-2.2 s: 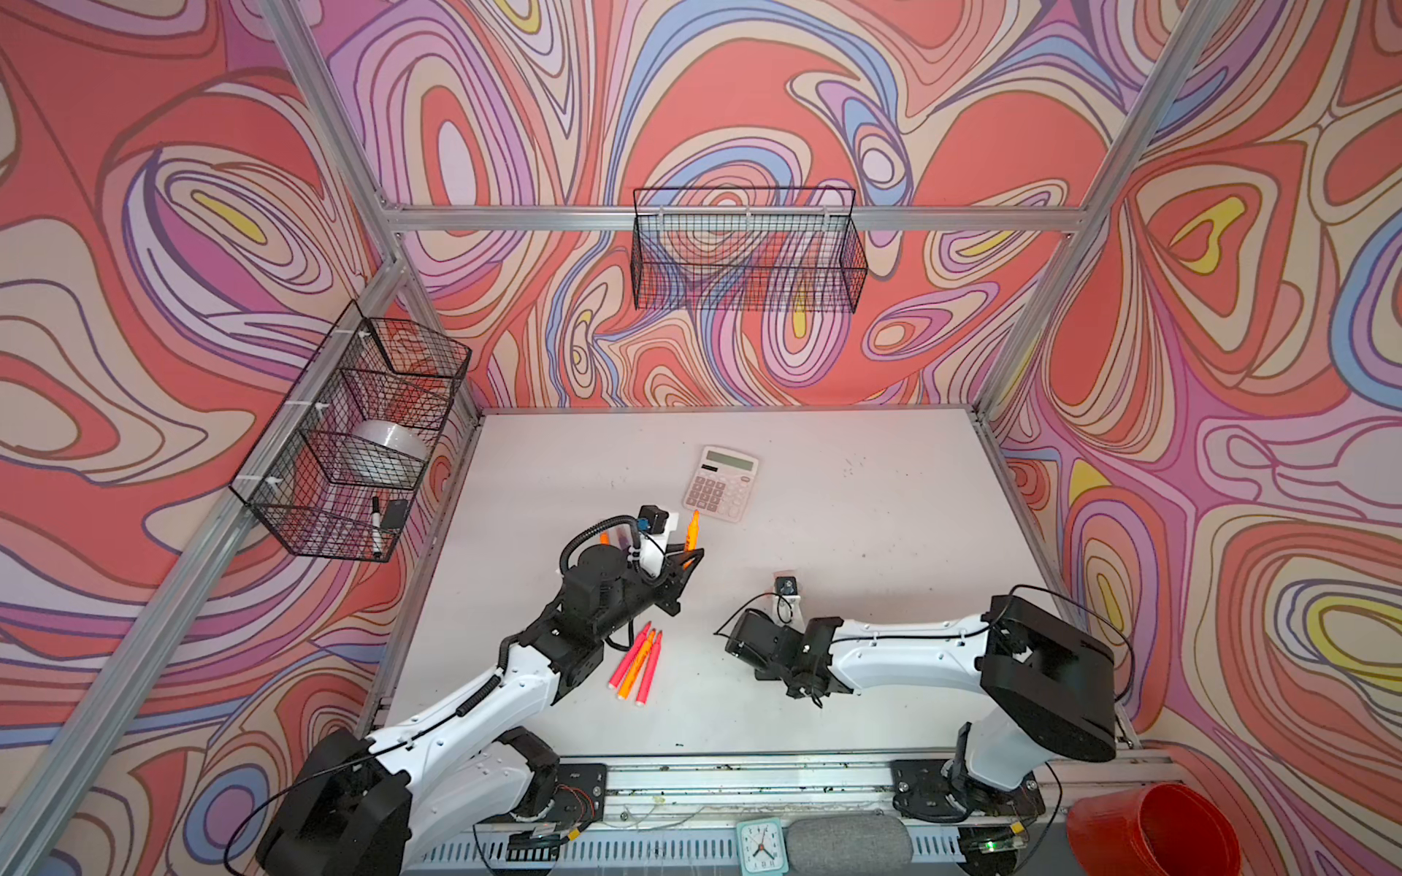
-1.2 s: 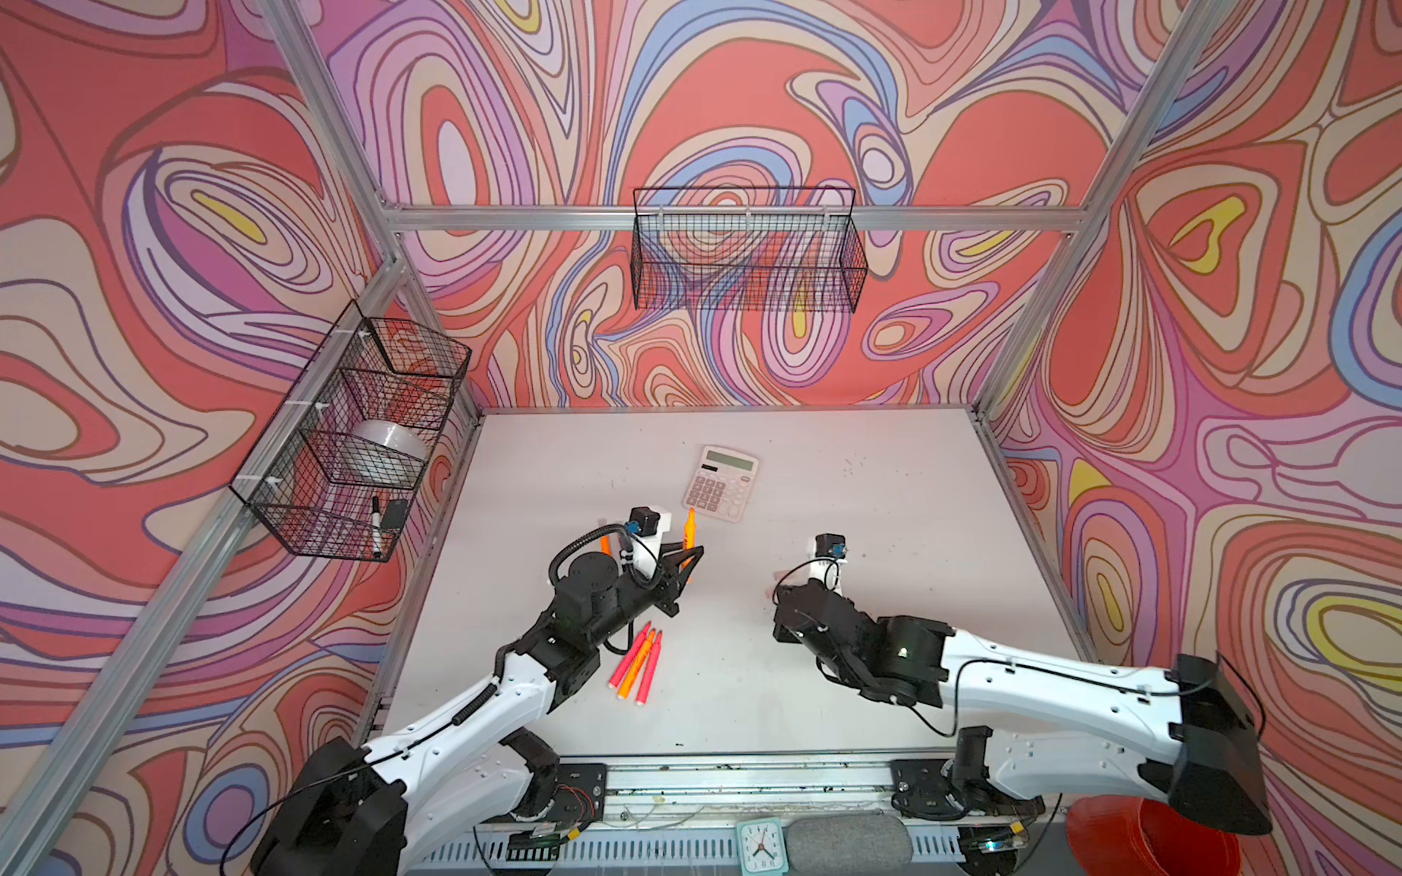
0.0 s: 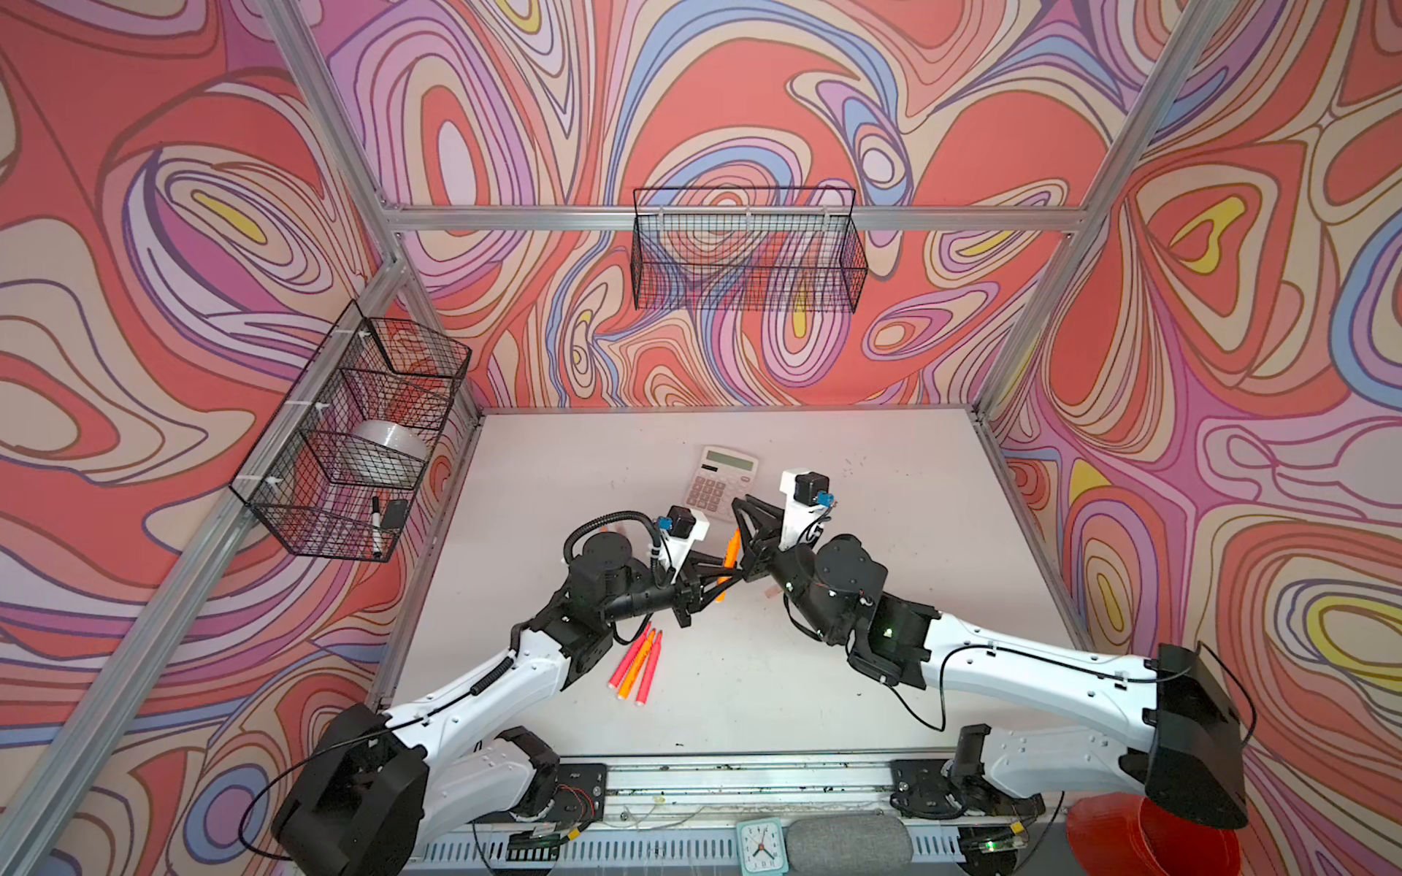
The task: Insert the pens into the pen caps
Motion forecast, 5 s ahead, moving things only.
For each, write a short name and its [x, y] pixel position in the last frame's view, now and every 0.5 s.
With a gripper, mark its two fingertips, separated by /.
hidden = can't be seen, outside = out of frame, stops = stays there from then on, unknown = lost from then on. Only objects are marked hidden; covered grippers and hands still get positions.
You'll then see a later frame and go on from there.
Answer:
robot's right gripper: [737, 499]/[742, 498] [751, 491]/[755, 491] [740, 499]/[744, 498] [734, 503]/[737, 503] [742, 498]/[746, 498] [740, 506]/[743, 506] [738, 514]/[741, 513] [739, 536]/[742, 534] [741, 553]/[773, 540] [738, 524]/[761, 518] [708, 512]/[723, 509]

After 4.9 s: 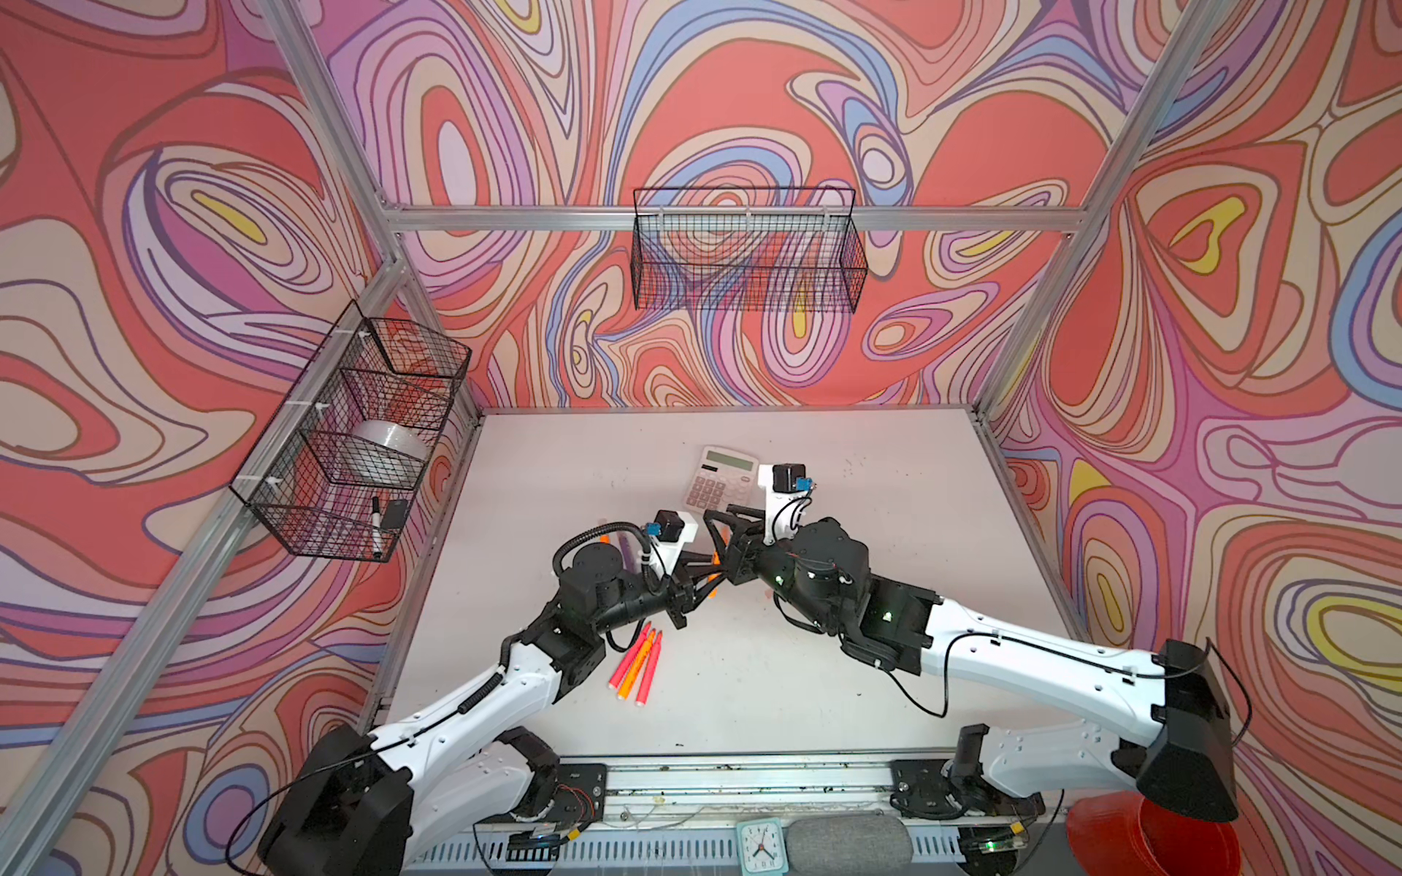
orange highlighter pen: [714, 572] [714, 570] [714, 568] [721, 580] [735, 581] [726, 574] [721, 579] [721, 579] [703, 550] stops
robot's left gripper: [727, 563]/[730, 569] [726, 563]/[730, 569] [724, 562]/[728, 567] [729, 581]/[732, 586] [746, 585]/[748, 591] [729, 562]/[733, 569] [734, 578]/[737, 585] [732, 590]/[734, 598] [710, 549]/[714, 556] stops
robot's right gripper: [706, 512]/[725, 508] [708, 509]/[719, 507] [709, 506]/[714, 505] [715, 526]/[720, 525] [726, 531]/[730, 529] [722, 518]/[727, 517] [722, 532]/[725, 530] [710, 551]/[713, 546] [695, 604]/[718, 566] [703, 544]/[733, 519] [693, 514]/[709, 506]

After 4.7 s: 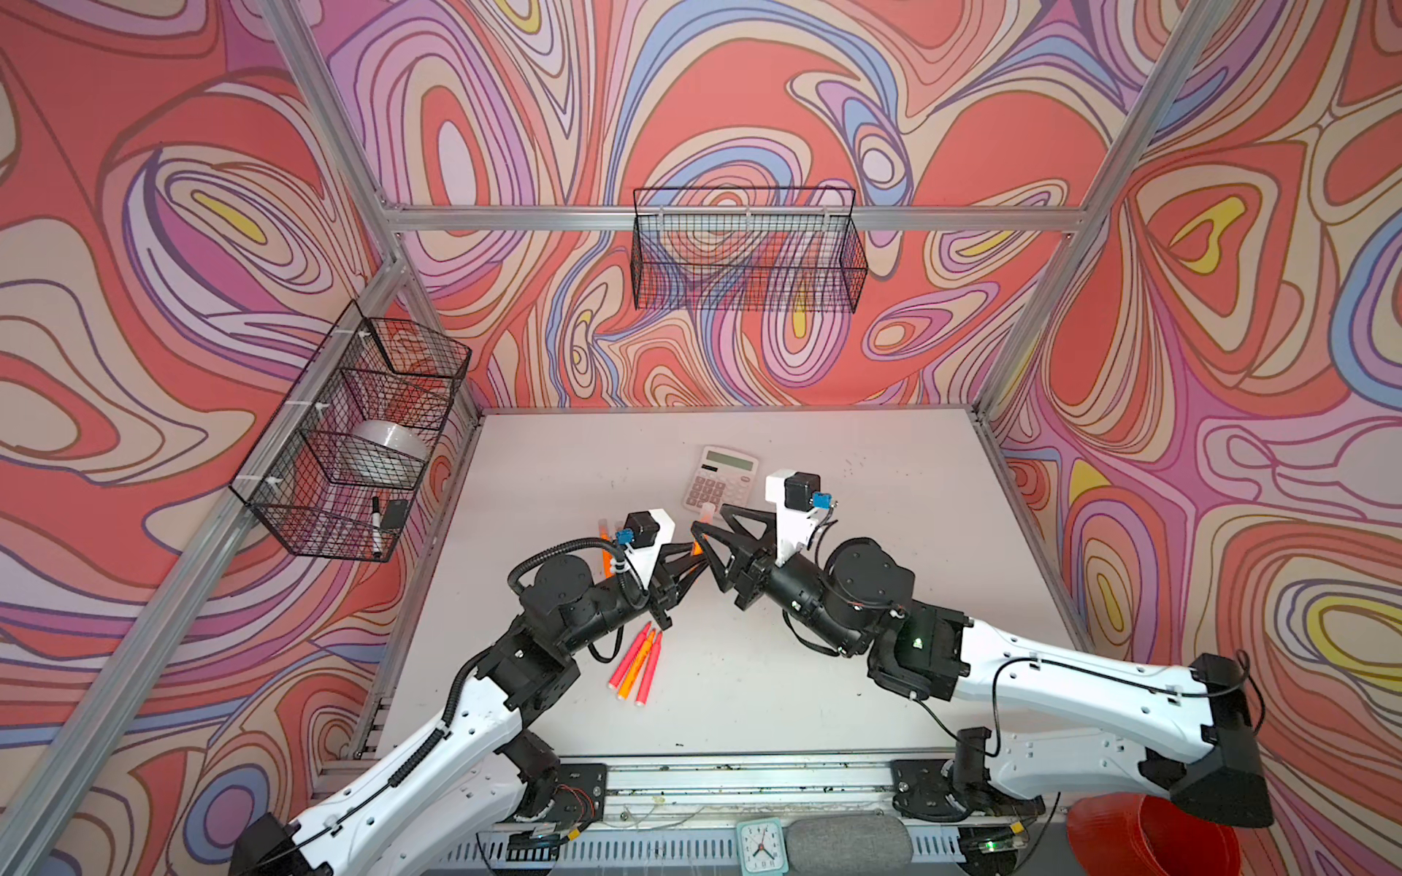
robot's right gripper: [695, 524]/[720, 509] [694, 505]/[705, 501] [693, 498]/[699, 496] [689, 510]/[694, 508] [679, 531]/[703, 520] [677, 505]/[700, 496] [676, 512]/[688, 508] [677, 511]/[690, 506] [684, 510]/[689, 509] [717, 498]/[722, 497] [712, 504]/[716, 503]

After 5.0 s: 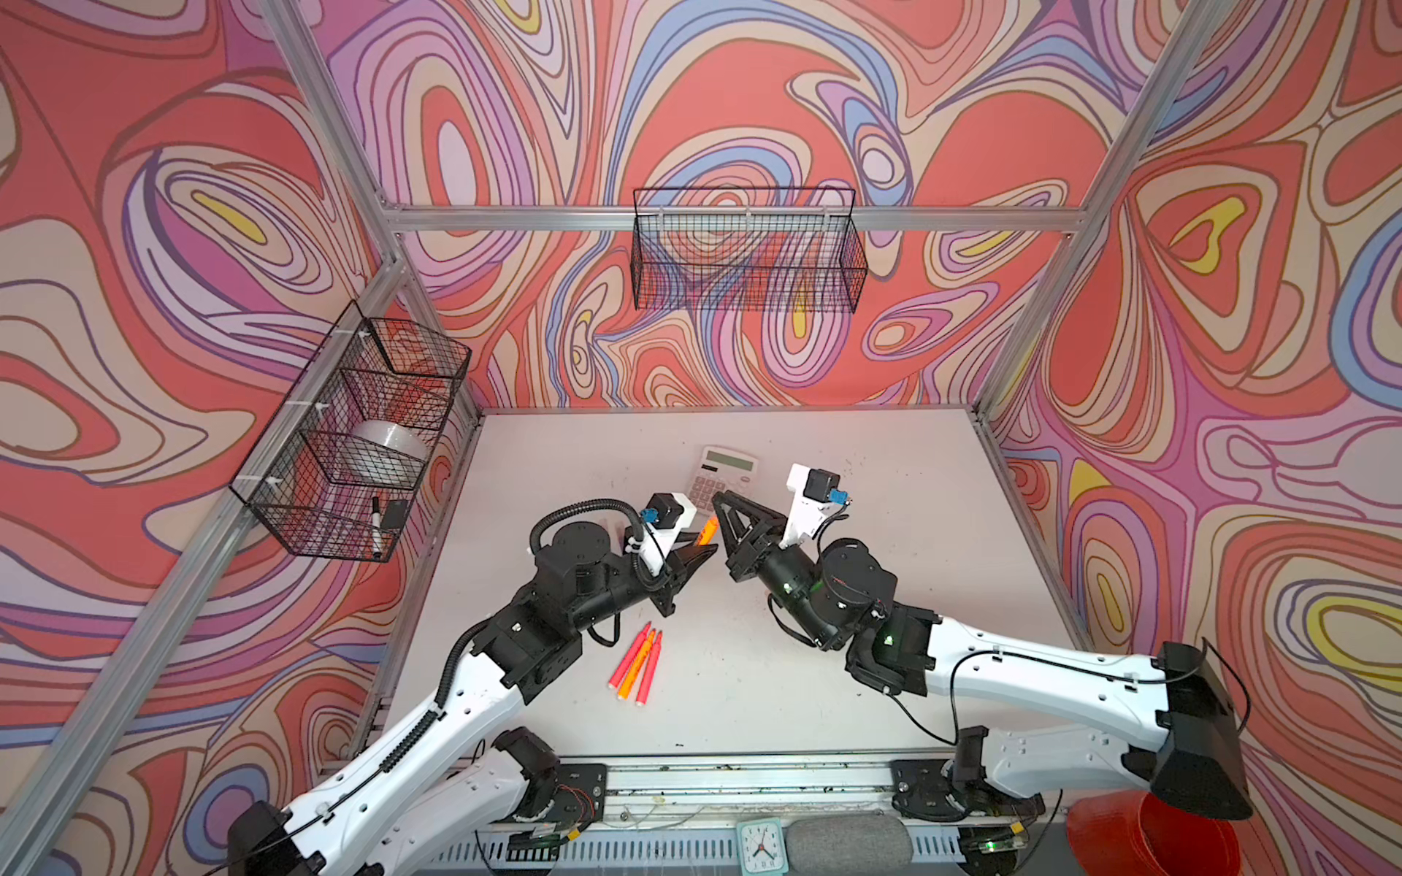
orange highlighter pen: [705, 534] [694, 532] [687, 541] [659, 543] [619, 545] [637, 547] stops
translucent pen cap: [716, 506] [708, 506] [704, 515] [668, 519] [619, 524] hidden hidden hidden hidden hidden [635, 523]
robot's left gripper: [705, 532]/[711, 538] [694, 527]/[700, 534] [689, 529]/[695, 536] [681, 553]/[687, 560] [612, 552]/[619, 551] [639, 538]/[645, 536] [642, 548]/[648, 545] [628, 552]/[650, 544] [635, 535]/[664, 531] [637, 642]/[664, 646] [642, 664]/[666, 669]
robot's right gripper: [712, 504]/[716, 503] [700, 508]/[704, 507] [693, 515]/[697, 514] [685, 526]/[690, 525] [749, 514]/[786, 511] [840, 524]/[881, 535] [872, 523]/[916, 540] [880, 523]/[924, 542] stops

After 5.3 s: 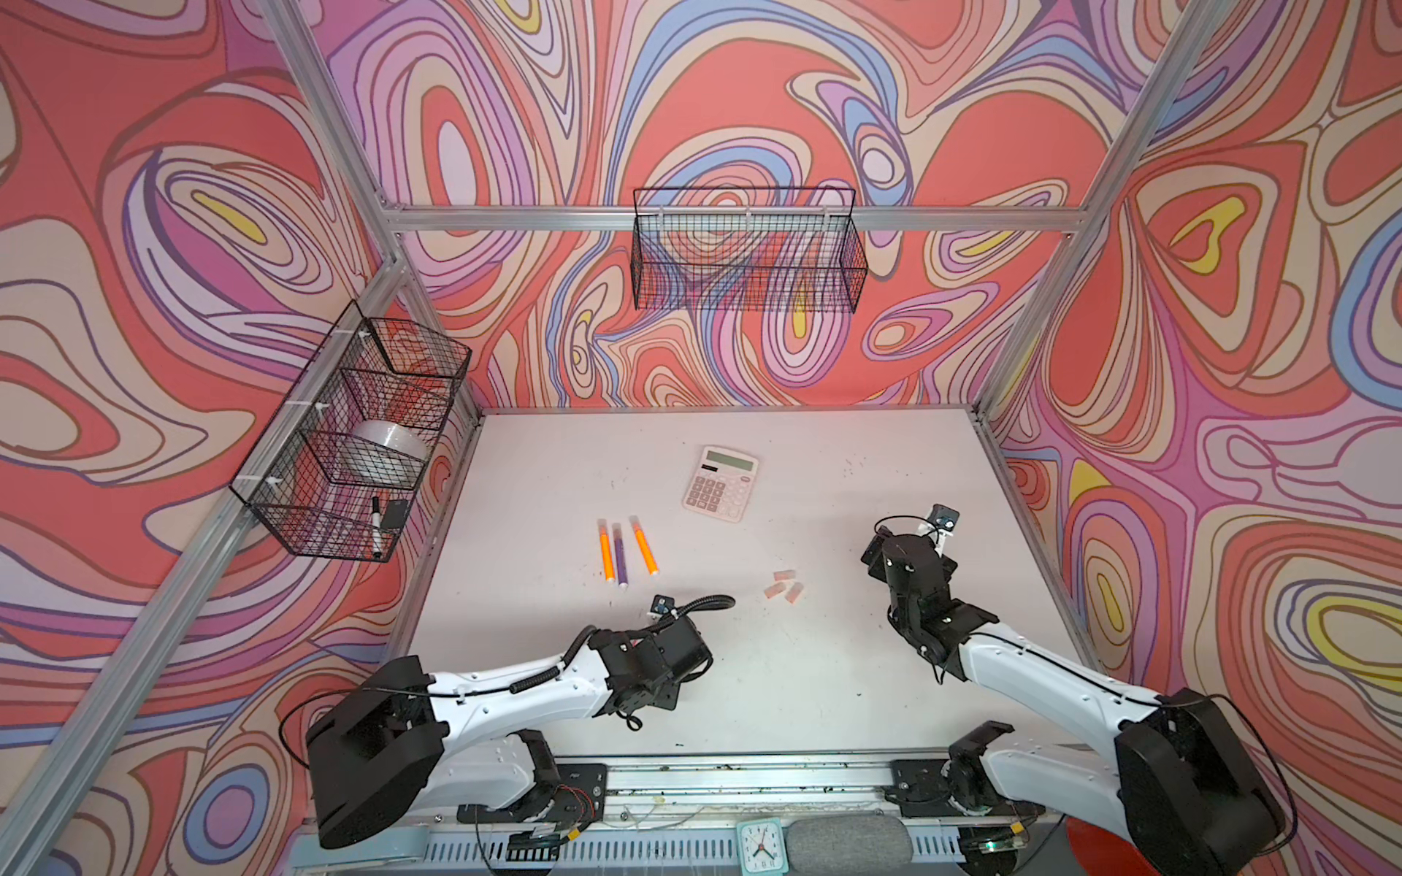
robot's left gripper: [643, 672]/[663, 676] [639, 676]/[660, 680] [645, 681]/[660, 684] [665, 670]/[670, 672] [750, 551]/[755, 553] [764, 570]/[768, 574] [778, 577]/[781, 581] [775, 577]/[782, 584] [772, 579]/[781, 588] [765, 571]/[778, 583] [763, 573]/[771, 580]
robot's right gripper: [882, 528]/[926, 548] [882, 530]/[927, 549] [884, 528]/[928, 548] [888, 524]/[927, 543] [855, 529]/[883, 545] [791, 542]/[808, 551] [777, 543]/[785, 547] [776, 546]/[779, 547] [756, 547]/[760, 548] stops

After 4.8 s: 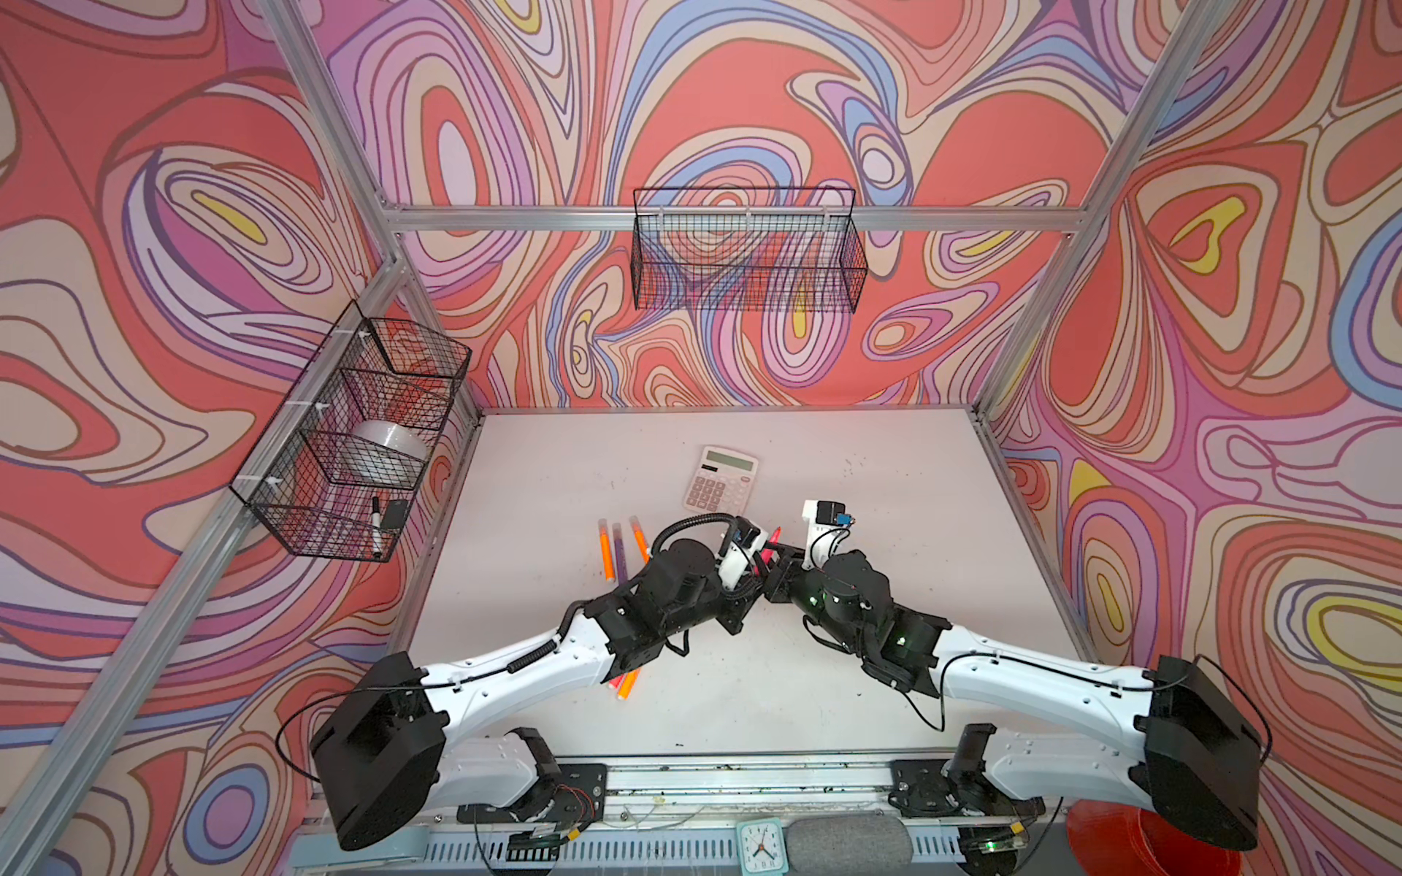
pink highlighter pen: [765, 554] [765, 552] [708, 552] [703, 545] [705, 545] [705, 545] [705, 545] [705, 545] [705, 545] [713, 556] [719, 561]
robot's left gripper: [763, 573]/[773, 582] [761, 571]/[767, 576] [710, 563]/[717, 566] [709, 552]/[716, 556] [712, 554]/[718, 558] [711, 553]/[718, 556] [711, 553]/[718, 557] [712, 554]/[719, 558] [713, 554]/[720, 558] [720, 563]/[726, 568] [730, 573]/[736, 578]
robot's right gripper: [753, 542]/[757, 542] [748, 539]/[755, 540] [774, 534]/[806, 540] [791, 568]/[817, 573] [785, 579]/[802, 581] [792, 584]/[804, 585] [793, 589]/[806, 590] [796, 590]/[806, 591] [798, 589]/[803, 589] [807, 542]/[812, 543] [778, 509]/[781, 509]

